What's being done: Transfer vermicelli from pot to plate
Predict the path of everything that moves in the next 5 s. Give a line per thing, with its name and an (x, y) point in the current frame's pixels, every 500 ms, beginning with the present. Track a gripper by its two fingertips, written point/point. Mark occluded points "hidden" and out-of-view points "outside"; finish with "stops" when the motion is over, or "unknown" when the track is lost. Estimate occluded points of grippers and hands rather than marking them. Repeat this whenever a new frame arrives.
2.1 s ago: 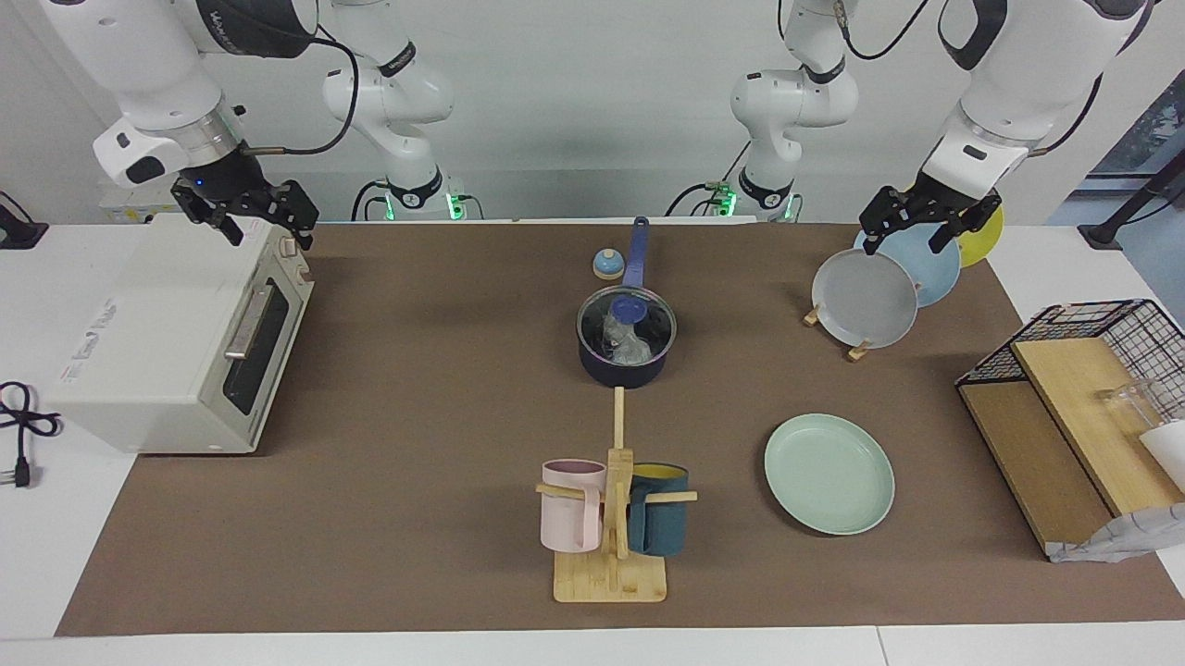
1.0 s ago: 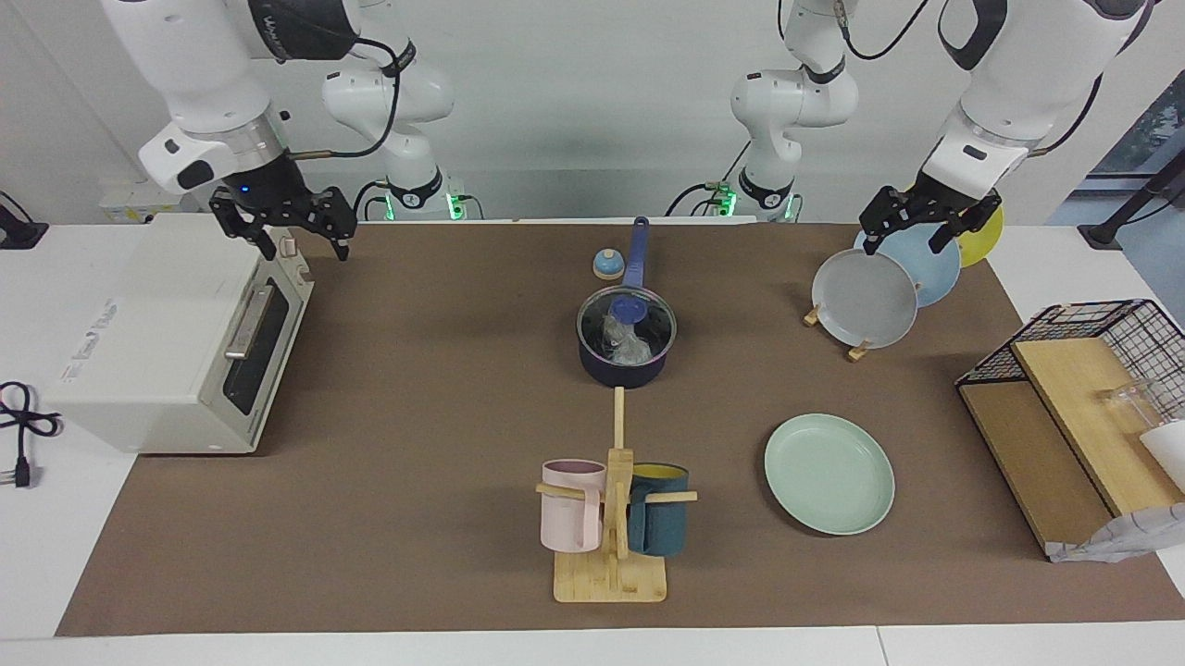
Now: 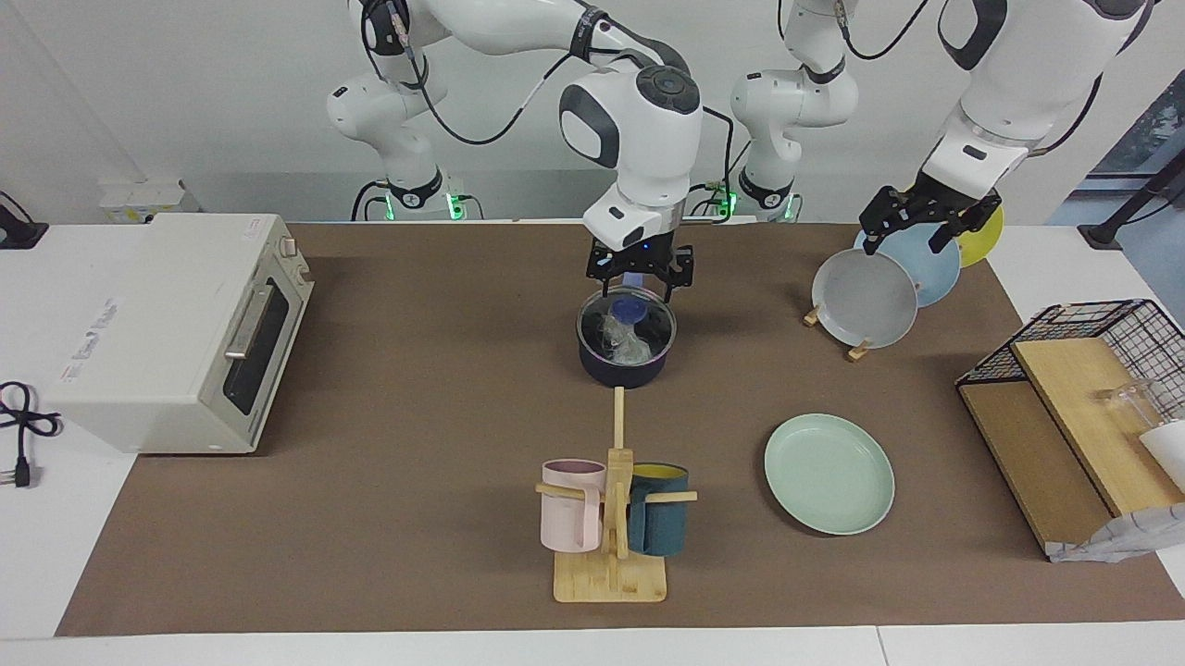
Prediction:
glass lid with blue knob: (626, 324) (626, 324) (626, 324) (626, 324) (626, 324) (619, 323) (518, 359) (392, 393) (361, 399) (369, 396) (370, 396)
robot's left gripper: (873, 250)/(934, 247) (873, 250)/(934, 247) (873, 250)/(934, 247) (873, 250)/(934, 247) (873, 250)/(934, 247) (872, 250)/(933, 247) (832, 248)/(895, 248) (685, 263)/(742, 266) (595, 307)/(644, 311) (598, 322)/(646, 325) (598, 333)/(645, 336)
robot's right gripper: (608, 295)/(664, 300) (611, 314)/(665, 317) (605, 310)/(656, 309) (602, 314)/(650, 311) (608, 315)/(643, 313) (603, 311)/(640, 308) (495, 349)/(536, 345) (345, 384)/(387, 381) (337, 393)/(376, 389) (344, 380)/(381, 377) (345, 383)/(384, 380)

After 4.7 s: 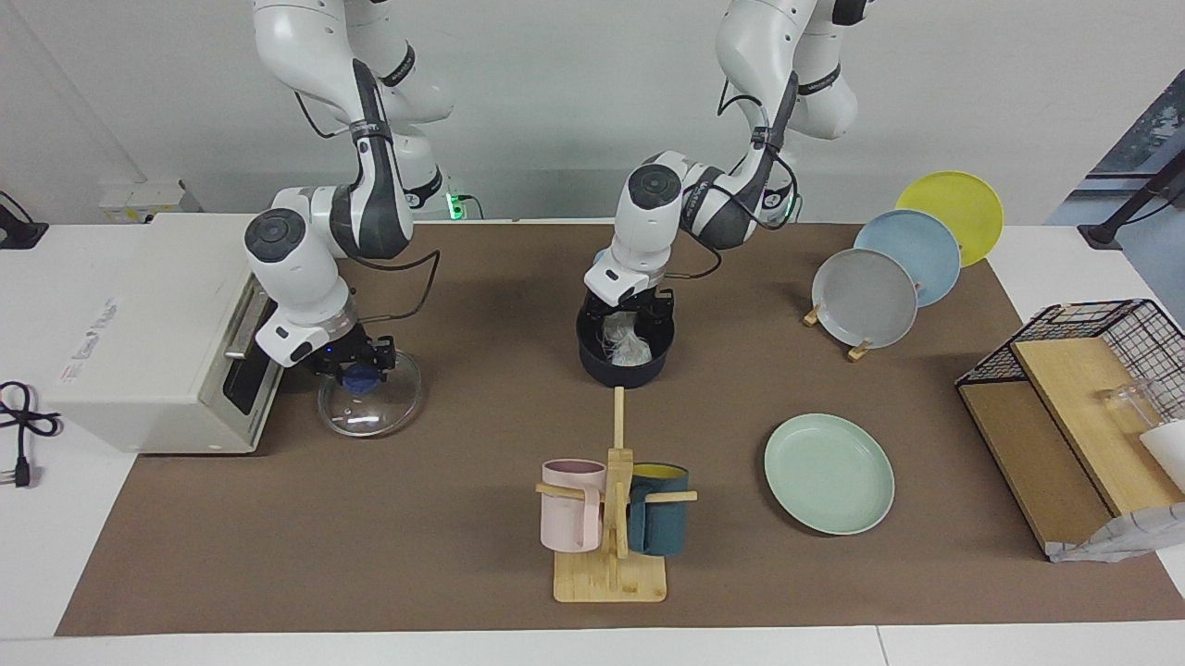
white vermicelli bundle: (626, 340) (626, 343) (628, 339) (705, 321) (823, 351) (845, 420) (837, 470) stops
robot's left gripper: (599, 329)/(646, 331) (604, 336)/(637, 338) (617, 334)/(625, 334) (681, 289)/(690, 288) (819, 322)/(828, 321) (839, 413)/(848, 412) (829, 448)/(837, 448) (821, 441)/(862, 442) (876, 337)/(933, 335) (880, 235)/(937, 232) (871, 234)/(930, 230)
robot's right gripper: (346, 382)/(383, 379) (339, 382)/(388, 378) (311, 365)/(369, 361) (269, 278)/(335, 275) (264, 258)/(331, 255) (262, 258)/(330, 255) (256, 256)/(324, 253) stops

